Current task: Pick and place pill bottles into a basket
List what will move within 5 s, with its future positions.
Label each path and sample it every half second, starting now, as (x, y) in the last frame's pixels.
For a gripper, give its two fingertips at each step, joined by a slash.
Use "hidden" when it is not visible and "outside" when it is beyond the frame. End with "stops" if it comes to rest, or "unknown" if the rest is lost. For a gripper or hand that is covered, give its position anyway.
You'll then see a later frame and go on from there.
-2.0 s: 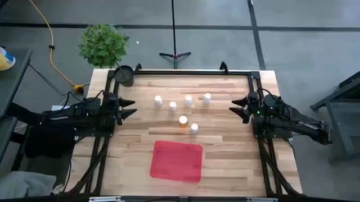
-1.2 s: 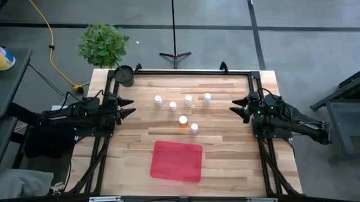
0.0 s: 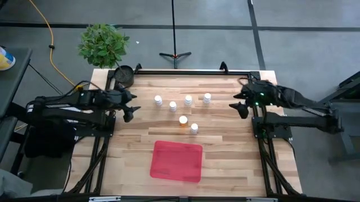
robot's right gripper: (229, 105)/(232, 97) (221, 103)/(225, 95) (214, 108)/(219, 100) (209, 114)/(213, 107) (200, 115)/(202, 108) (192, 121)/(194, 115) (183, 121)/(185, 116) (182, 116)/(185, 110) (178, 110)/(182, 104) (182, 110)/(187, 105) (181, 116)/(187, 108)

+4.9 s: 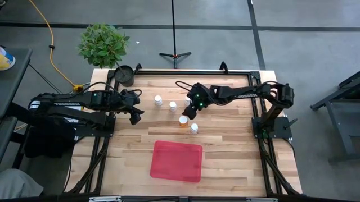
orange pill bottle with white cap: (183, 121) (183, 121) (183, 121) (183, 121) (183, 121) (183, 121) (183, 122) (181, 120) (179, 119) (175, 117) (173, 121)
robot's right gripper: (182, 114)/(188, 107) (180, 121)/(187, 112) (179, 125)/(186, 116) (178, 126)/(185, 117) (178, 125)/(184, 118) (178, 125)/(183, 118) (178, 124)/(182, 119) (178, 124)/(182, 119) (176, 123)/(179, 118) (170, 117)/(173, 111) (168, 126)/(171, 119)

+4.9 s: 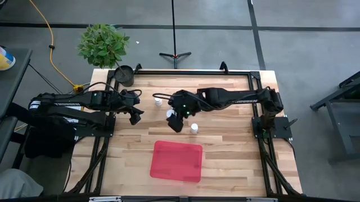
orange pill bottle with white cap: (171, 115) (178, 137) (183, 153) (183, 160) (185, 160) (188, 159) (189, 158) (189, 156) (188, 155) (186, 159) (191, 155)
robot's right gripper: (168, 120)/(171, 114) (176, 142)/(179, 134) (182, 161)/(185, 153) (180, 167)/(184, 159) (184, 161)/(187, 154) (184, 159)/(188, 151) (186, 161)/(190, 153) (189, 154)/(195, 147) (184, 156)/(189, 149) (183, 162)/(187, 156) (185, 158)/(189, 153)

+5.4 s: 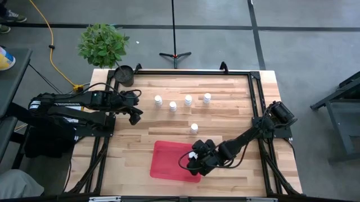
robot's right gripper: (189, 159)/(193, 153) (190, 157)/(194, 151) (189, 154)/(194, 148) (188, 155)/(193, 150) (189, 158)/(193, 152) (189, 160)/(194, 153) (189, 161)/(194, 153) (191, 151)/(197, 141) (196, 125)/(204, 115) (213, 102)/(223, 93) (209, 109)/(215, 102)

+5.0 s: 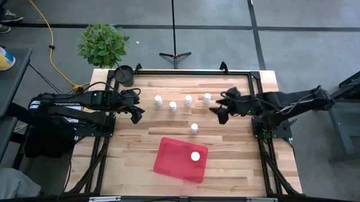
robot's left gripper: (140, 102)/(146, 111) (141, 102)/(147, 111) (143, 97)/(149, 106) (148, 100)/(151, 111) (151, 94)/(153, 102) (153, 94)/(155, 101) (153, 90)/(156, 101) (157, 93)/(159, 103) stops
robot's right gripper: (209, 109)/(215, 102) (209, 122)/(213, 114) (217, 118)/(221, 112) (219, 118)/(222, 112) stops

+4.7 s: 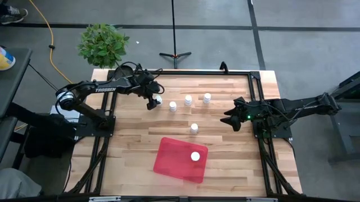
white pill bottle: (158, 101) (158, 101) (158, 101) (159, 101) (161, 100) (164, 93) (165, 91) (170, 108) (176, 131) (179, 150) (182, 162)
robot's left gripper: (158, 93)/(161, 104) (158, 94)/(160, 104) (158, 96)/(160, 104) (159, 98)/(160, 104) (159, 98)/(161, 104) (164, 89)/(166, 95) (165, 85)/(166, 91) (170, 105)/(169, 111) (178, 126)/(178, 135) (179, 145)/(178, 154) (184, 161)/(184, 170)

